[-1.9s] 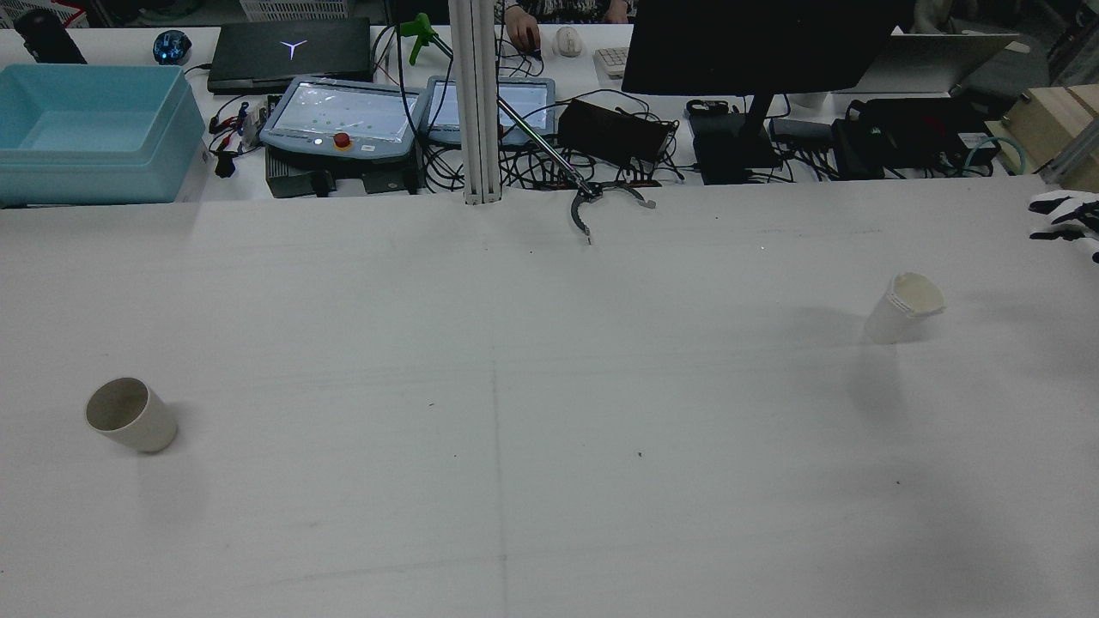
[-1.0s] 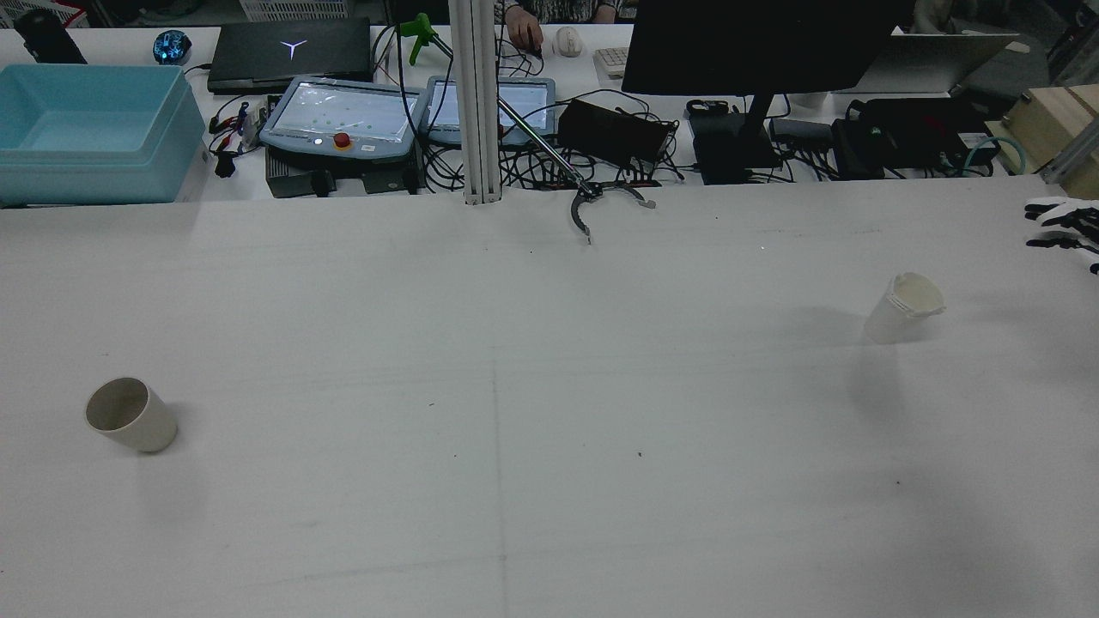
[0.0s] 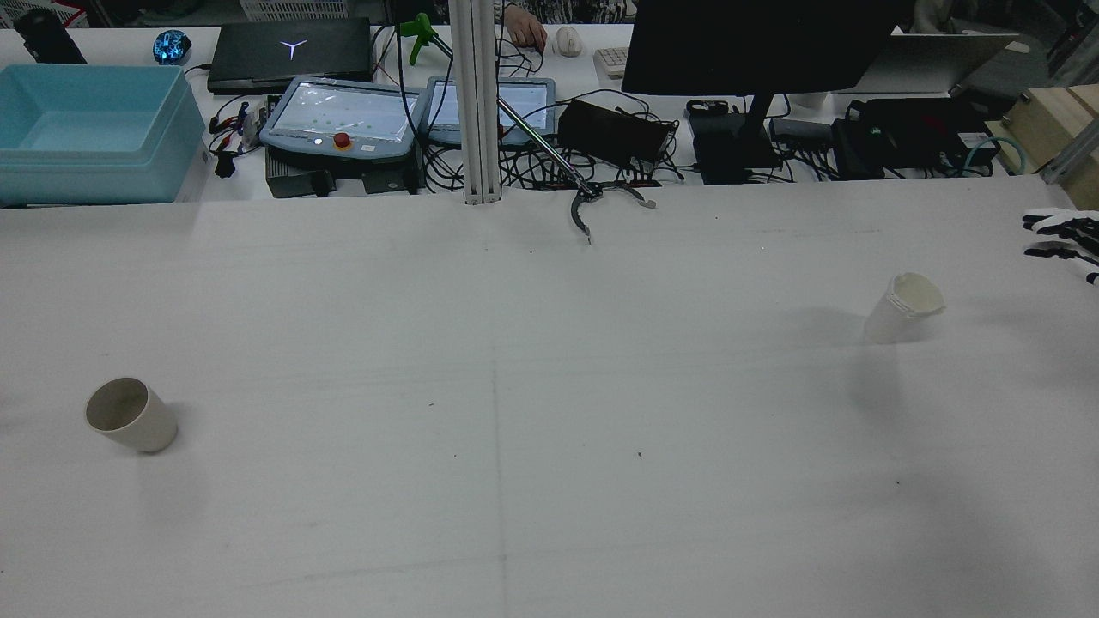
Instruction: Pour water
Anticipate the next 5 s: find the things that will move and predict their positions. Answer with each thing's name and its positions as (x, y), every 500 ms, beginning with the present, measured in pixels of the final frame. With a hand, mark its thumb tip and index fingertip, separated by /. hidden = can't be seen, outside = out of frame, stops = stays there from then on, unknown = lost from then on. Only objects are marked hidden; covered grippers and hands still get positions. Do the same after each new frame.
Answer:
left robot hand: outside outside (3, 509)/(50, 363) (34, 501)/(74, 348) (70, 487)/(101, 336) (99, 476)/(127, 328) (109, 476)/(133, 330) (128, 479)/(152, 335) (151, 477)/(176, 330) (169, 442)/(189, 327) (171, 424)/(188, 332)
right robot hand: (1089, 278)/(1022, 218) (1094, 284)/(1027, 221) (1097, 301)/(1036, 239) (1097, 304)/(1039, 241) (1097, 305)/(1041, 242) (1097, 309)/(1042, 245) (1097, 311)/(1044, 247) (1097, 311)/(1047, 246) (1097, 316)/(1053, 251) (1097, 319)/(1061, 252) (1097, 327)/(1056, 274)

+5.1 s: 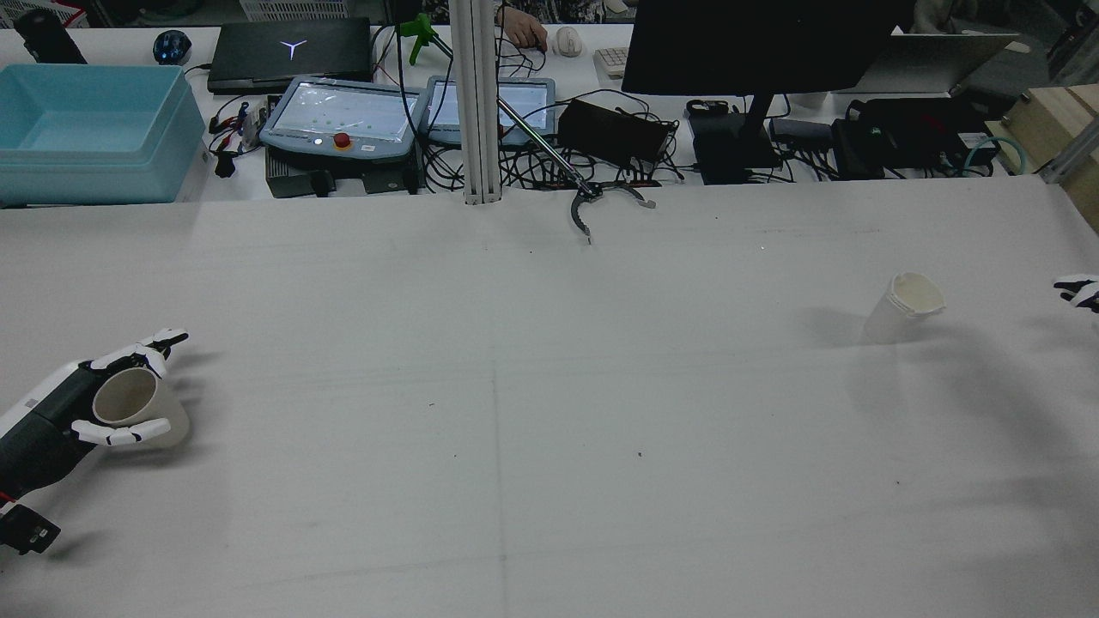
beige cup: (141, 409) (140, 408) (137, 411) (138, 412) (135, 412) (128, 414) (124, 414) (177, 397) (313, 347) (415, 295) (436, 278)
white paper cup: (903, 307) (903, 307) (903, 307) (903, 307) (903, 307) (896, 304) (871, 290) (874, 243) (908, 133) (874, 47) (703, 82)
left robot hand: (170, 424)/(187, 333) (171, 423)/(188, 334) (166, 426)/(183, 337) (166, 427)/(183, 339) (161, 427)/(180, 340) (151, 430)/(171, 342) (144, 434)/(166, 343) (202, 418)/(220, 329) (344, 372)/(354, 285) (449, 330)/(454, 224) (468, 315)/(476, 205)
right robot hand: (1096, 330)/(1053, 283) (1018, 343)/(993, 270) (976, 339)/(949, 272) (951, 337)/(932, 272) (929, 329)/(911, 269) (893, 326)/(876, 271) (859, 318)/(844, 263) (856, 278)/(844, 219) (880, 181)/(872, 104) (836, 108)/(828, 19) (692, 146)/(671, 44)

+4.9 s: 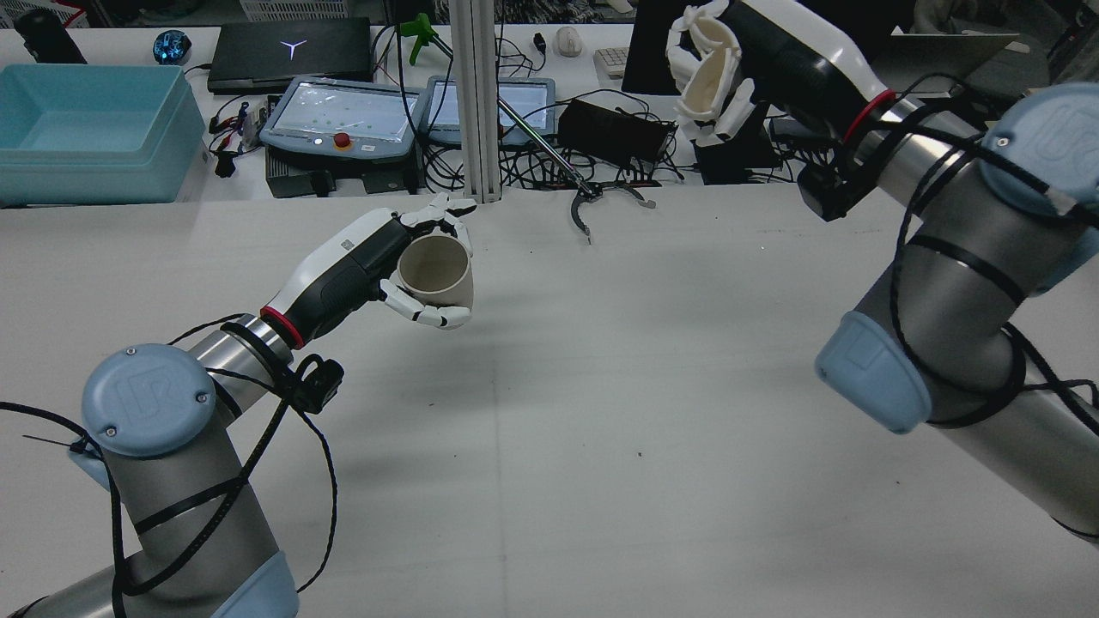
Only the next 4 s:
beige cup: (436, 278) (434, 276) (431, 273) (326, 299) (185, 296) (136, 314) (122, 335) (116, 347) (112, 355)
white paper cup: (706, 74) (693, 112) (680, 150) (846, 135) (993, 201) (1026, 253) (1033, 261) (999, 277) (984, 286)
left robot hand: (469, 316)/(476, 206) (466, 313)/(476, 204) (464, 311)/(477, 201) (354, 331)/(377, 228) (216, 323)/(239, 225) (167, 341)/(185, 238) (154, 363)/(170, 261) (147, 375)/(160, 273) (132, 401)/(152, 275)
right robot hand: (695, 139)/(673, 36) (680, 170)/(663, 75) (665, 201)/(652, 114) (825, 183)/(816, 111) (967, 238)/(965, 182) (1006, 279)/(1002, 231) (1013, 284)/(1006, 237) (1018, 265)/(1001, 198) (1017, 254)/(996, 184)

